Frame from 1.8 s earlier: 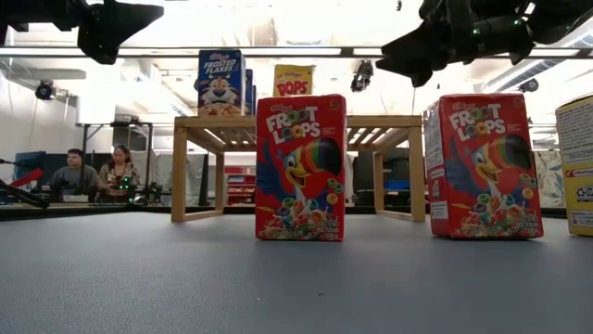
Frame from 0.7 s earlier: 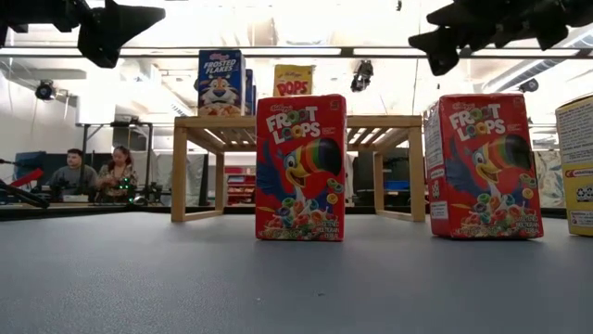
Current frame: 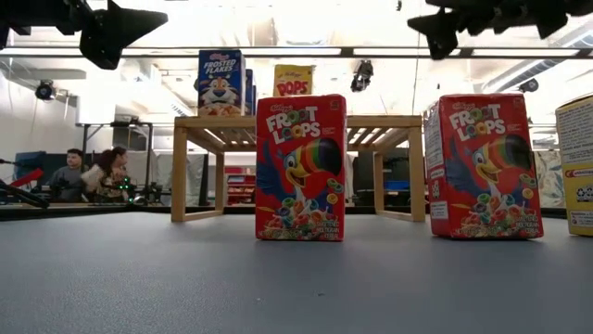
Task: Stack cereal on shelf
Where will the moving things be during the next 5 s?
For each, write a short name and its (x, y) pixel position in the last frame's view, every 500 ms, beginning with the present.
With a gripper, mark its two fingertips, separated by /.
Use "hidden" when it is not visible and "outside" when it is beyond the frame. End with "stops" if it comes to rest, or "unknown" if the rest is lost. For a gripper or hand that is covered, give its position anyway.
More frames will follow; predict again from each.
robot's right gripper: outside/(415, 18) (433, 6)/(416, 27) (426, 22)/(411, 42) (427, 21)/(411, 41) (429, 18)/(412, 39) (474, 10)/(451, 37) outside/(474, 8) outside/(513, 20) outside/(578, 49) outside/(567, 67) outside/(572, 104)

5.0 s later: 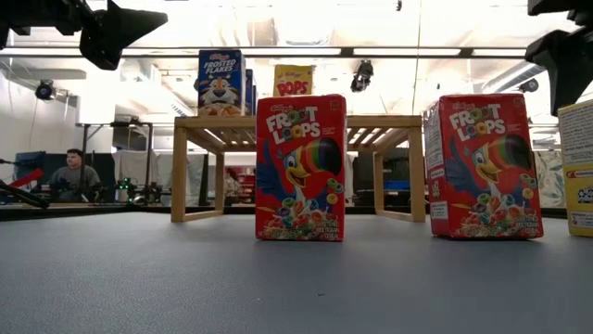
yellow Corn Pops cereal box: (587, 166) (585, 166) (585, 166) (586, 165) (586, 165) (586, 165) (586, 165) (586, 165) (586, 165) (584, 151) (553, 87)
robot's right gripper: outside/(572, 104) outside/(572, 95) outside/(573, 108) outside/(588, 129) outside outside outside outside outside outside outside/(564, 22)

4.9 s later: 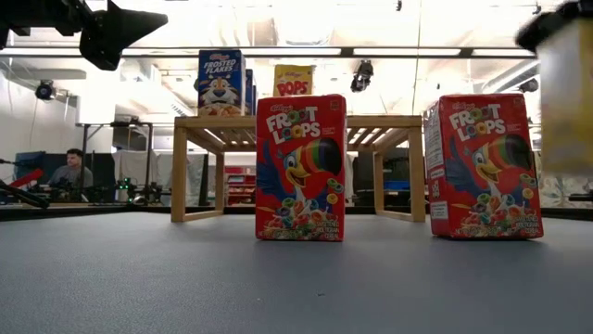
yellow Corn Pops cereal box: (576, 96) (459, 48) (341, 0) (313, 47) (302, 59) (305, 69) (297, 78) (293, 81) stops
robot's right gripper: outside/(585, 52) outside outside (321, 18)/(319, 26) (310, 32)/(309, 41) (311, 42)/(309, 50) (304, 51)/(303, 58) (302, 49)/(301, 58) (304, 52)/(303, 60) (309, 37)/(308, 47) (341, 8)/(337, 21)

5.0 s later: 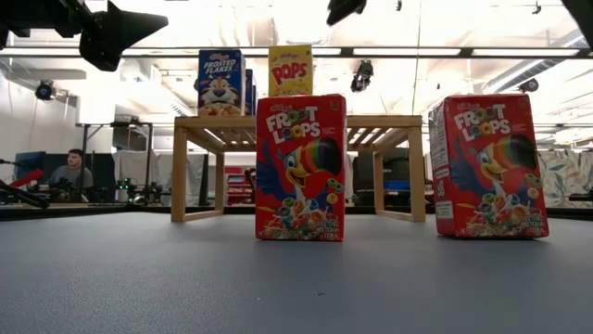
robot's right gripper: (341, 8)/(337, 21) outside (441, 2)/(425, 20) (474, 30)/(453, 49) (488, 50)/(463, 68) (491, 66)/(466, 84) (502, 86)/(475, 102) (508, 102)/(482, 118) (522, 82)/(492, 103) (557, 70)/(516, 95) (536, 101)/(506, 119)

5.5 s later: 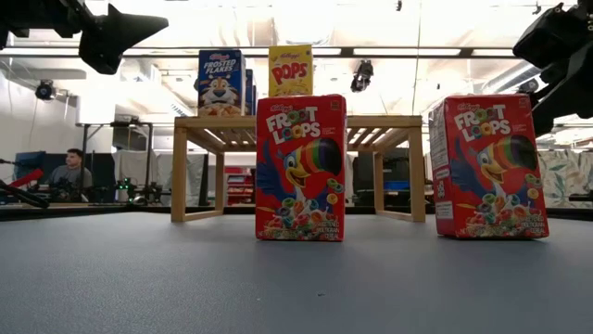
red Froot Loops cereal box: (487, 166) (487, 166) (487, 166) (487, 166) (487, 166) (487, 166) (487, 166) (486, 166) (481, 168) (471, 118) (444, 45)
robot's right gripper: (549, 97)/(508, 123) (575, 104)/(518, 134) (579, 110)/(520, 138) (573, 132)/(514, 154) (563, 127)/(505, 150) (571, 115)/(509, 149) (557, 123)/(501, 158) (530, 155)/(487, 177) (524, 165)/(496, 178) (512, 125)/(486, 140) (459, 21)/(439, 39)

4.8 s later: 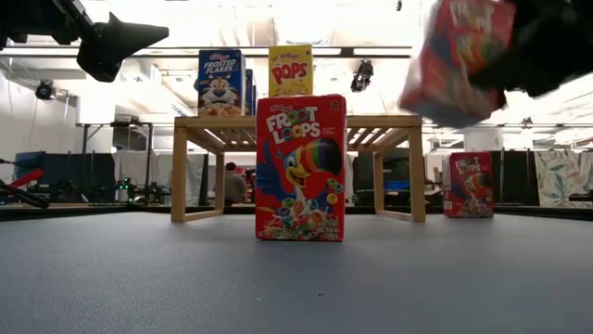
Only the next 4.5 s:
red Froot Loops cereal box: (460, 58) (419, 26) (386, 6) (377, 37) (360, 76) (353, 95) (353, 101) (352, 104) stops
robot's left gripper: (166, 30)/outside (166, 30)/outside (170, 36)/outside (190, 48)/(186, 18) (207, 47)/(202, 19) (203, 47)/(197, 20) stops
robot's right gripper: (486, 59)/(462, 77) outside (392, 7)/(388, 17) (380, 48)/(378, 56) (357, 81)/(355, 88) (357, 109)/(355, 115) (358, 114)/(355, 119) (360, 115)/(356, 121) (363, 111)/(358, 120) (373, 109)/(369, 117)

